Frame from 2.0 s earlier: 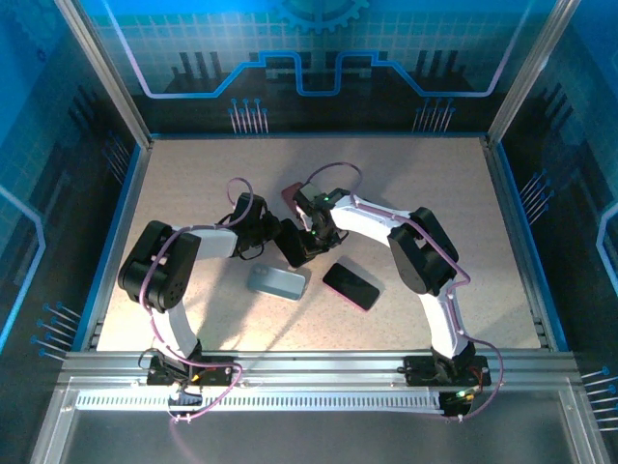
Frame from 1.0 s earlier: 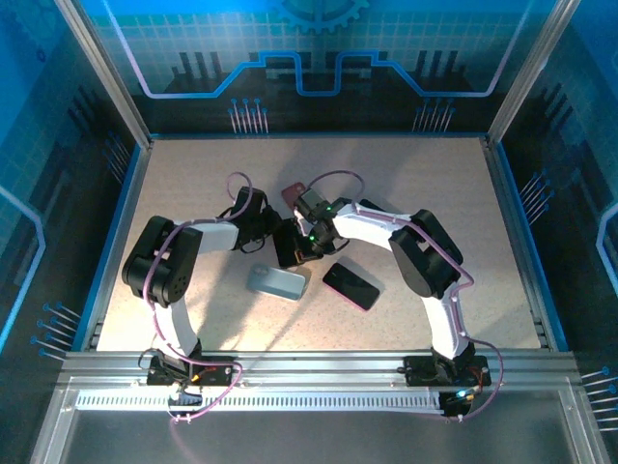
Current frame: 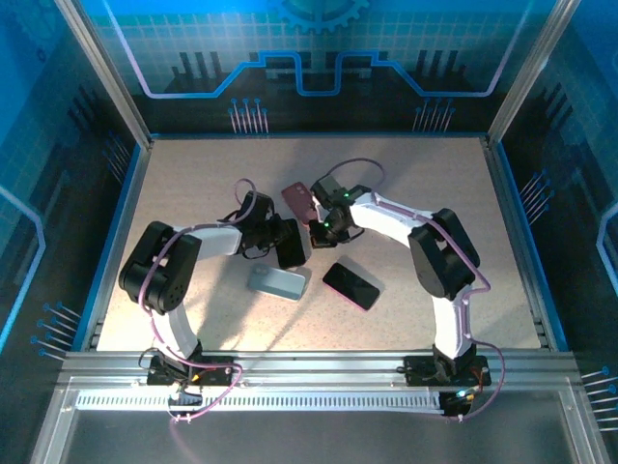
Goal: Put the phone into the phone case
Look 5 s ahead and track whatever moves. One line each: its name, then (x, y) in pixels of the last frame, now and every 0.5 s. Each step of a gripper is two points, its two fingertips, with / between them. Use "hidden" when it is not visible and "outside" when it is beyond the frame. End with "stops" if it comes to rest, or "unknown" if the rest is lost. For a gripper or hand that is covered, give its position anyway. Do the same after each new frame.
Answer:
black phone in dark case: (289, 244) (281, 230) (274, 217) (267, 204) (266, 204) (266, 204) (266, 204) (266, 202) (263, 200) stops
robot's left gripper: (285, 234)/(287, 232) (289, 234)/(290, 233) (274, 217)/(275, 216) (263, 200)/(265, 199) (257, 202)/(259, 200) (252, 212)/(254, 210) (253, 214)/(255, 212) (252, 205)/(254, 203) (245, 207)/(247, 205) (236, 212)/(238, 210) (236, 214)/(238, 212)
robot's right gripper: (316, 247)/(316, 247) (318, 250)/(319, 250) (313, 246)/(313, 246) (310, 245)/(310, 245) (294, 228)/(295, 228) (288, 222)/(289, 222) (292, 212)/(293, 212) (286, 210)/(287, 210) (285, 211)/(285, 211) (268, 223)/(269, 223) (288, 228)/(291, 228)

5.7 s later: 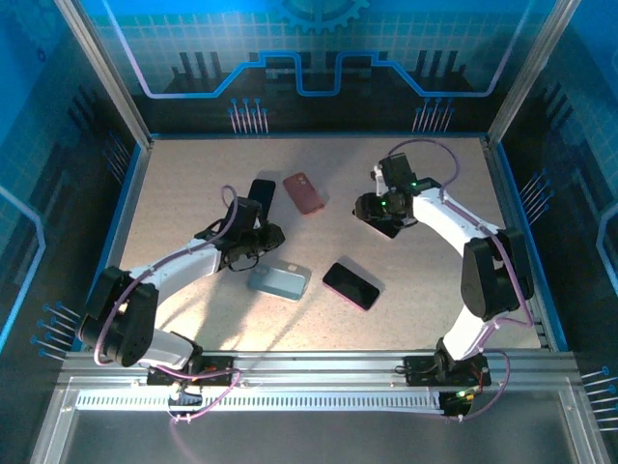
black phone with silver edge: (378, 218) (378, 218) (376, 220) (372, 222) (368, 224) (367, 224) (366, 224) (364, 225) (357, 231) (352, 234) (351, 236)
robot's left gripper: (276, 240)/(281, 238) (286, 237)/(291, 233) (288, 234)/(294, 231) (287, 237)/(293, 234) (287, 238)/(292, 235) (287, 238)/(292, 234) (287, 234)/(292, 231) (288, 232)/(298, 226) (312, 218)/(322, 210) (328, 216)/(337, 210) (327, 220)/(336, 213)
robot's right gripper: (361, 212)/(381, 211) (373, 201)/(393, 204) (371, 208)/(392, 211) (355, 228)/(382, 229) (351, 229)/(380, 226) (354, 231)/(379, 227) (357, 231)/(376, 227) (357, 228)/(376, 224) (348, 240)/(367, 235) (344, 243)/(361, 239) (342, 241)/(360, 237)

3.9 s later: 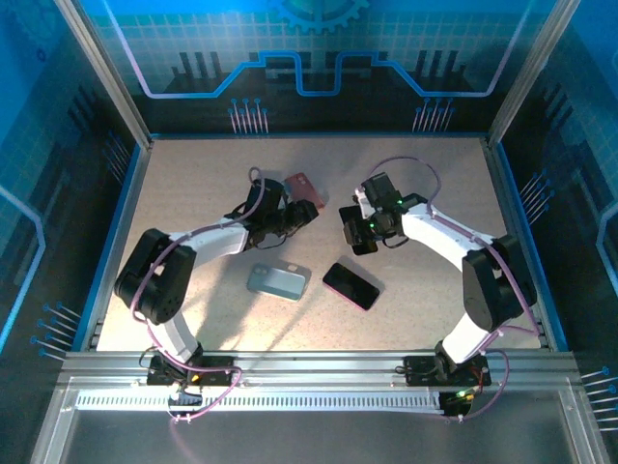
black phone with silver edge: (358, 230) (353, 234) (351, 236) (350, 235) (349, 232) (345, 234) (343, 235) (340, 228) (339, 217) (340, 205) (340, 201)
robot's left gripper: (306, 222)/(316, 214) (328, 216)/(337, 210) (327, 219)/(336, 213) (329, 222)/(337, 216) (328, 226)/(337, 220) (330, 224)/(337, 219) (334, 221)/(336, 219) (332, 222)/(334, 221) (327, 196)/(328, 194) (328, 194)/(329, 193) (327, 190)/(327, 188)
robot's right gripper: (351, 236)/(369, 232) (344, 243)/(361, 239) (342, 242)/(360, 237) (341, 239)/(359, 235) (339, 238)/(357, 234) (335, 239)/(352, 236) (332, 239)/(349, 236) (333, 236)/(355, 236) (352, 231)/(368, 241) (352, 216)/(359, 226) (352, 211)/(354, 216)

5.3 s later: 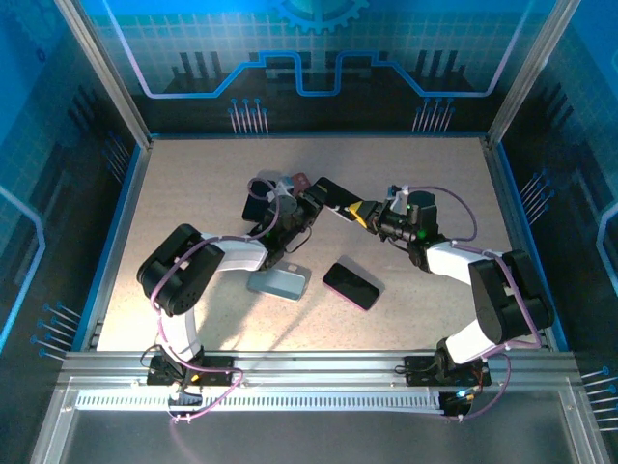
black phone with silver edge: (339, 199) (342, 205) (351, 207) (360, 205) (369, 200) (375, 206) (367, 224) (351, 236) (342, 235) (338, 229) (332, 227)
salmon pink phone case: (303, 193) (303, 193) (303, 193) (305, 198) (309, 203) (319, 219) (325, 229) stops
robot's left gripper: (323, 193)/(325, 189) (322, 203)/(326, 196) (300, 205)/(304, 199) (308, 188)/(308, 188) (311, 208)/(311, 208) (333, 237)/(334, 237) (329, 230)/(329, 230) (303, 203)/(303, 203) (301, 210)/(301, 210) (304, 220)/(304, 220) (305, 222)/(305, 222)
robot's right gripper: (353, 209)/(354, 211) (354, 211)/(355, 212) (364, 212)/(365, 213) (374, 210)/(374, 212) (385, 206)/(386, 207) (390, 211)/(391, 213) (389, 228)/(389, 230) (362, 242)/(363, 244) (354, 234)/(356, 235) (353, 232)/(354, 233) (344, 228)/(345, 230)

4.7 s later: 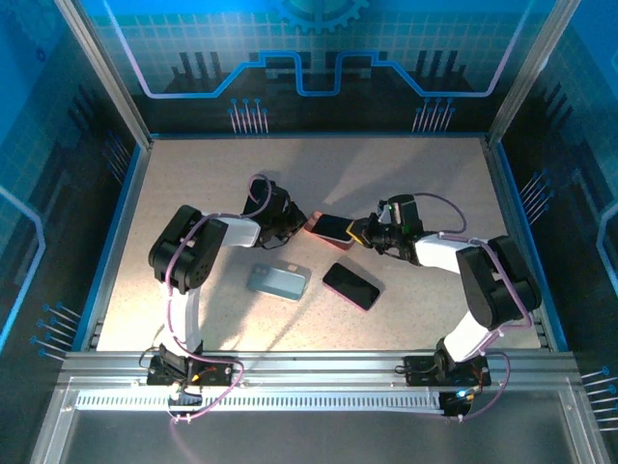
robot's left gripper: (304, 222)/(305, 222) (304, 222)/(304, 222) (302, 223)/(302, 222) (301, 226)/(301, 226) (302, 228)/(302, 228) (300, 227)/(300, 227) (296, 225)/(296, 225) (295, 224)/(295, 224) (298, 228)/(298, 228) (305, 235)/(305, 235) (309, 238)/(309, 237)
robot's right gripper: (349, 230)/(350, 231) (342, 228)/(343, 229) (340, 228)/(342, 230) (340, 231)/(342, 232) (341, 233)/(343, 234) (340, 235)/(341, 236) (337, 230)/(338, 232) (336, 230)/(340, 233) (334, 230)/(346, 236) (334, 228)/(356, 236) (336, 230)/(362, 237)

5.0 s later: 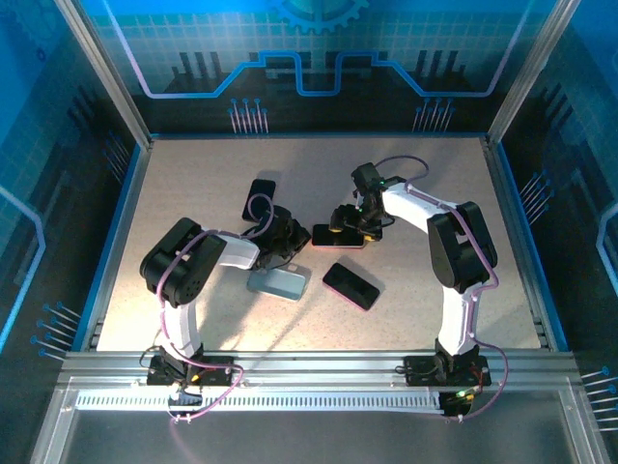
robot's right gripper: (336, 230)/(362, 237) (339, 227)/(366, 235) (358, 242)/(362, 244) (364, 245)/(364, 245) (363, 246)/(363, 246) (360, 247)/(361, 247) (360, 251)/(361, 251) (360, 243)/(361, 243) (358, 233)/(358, 233) (359, 240)/(359, 240) (357, 246)/(358, 246)

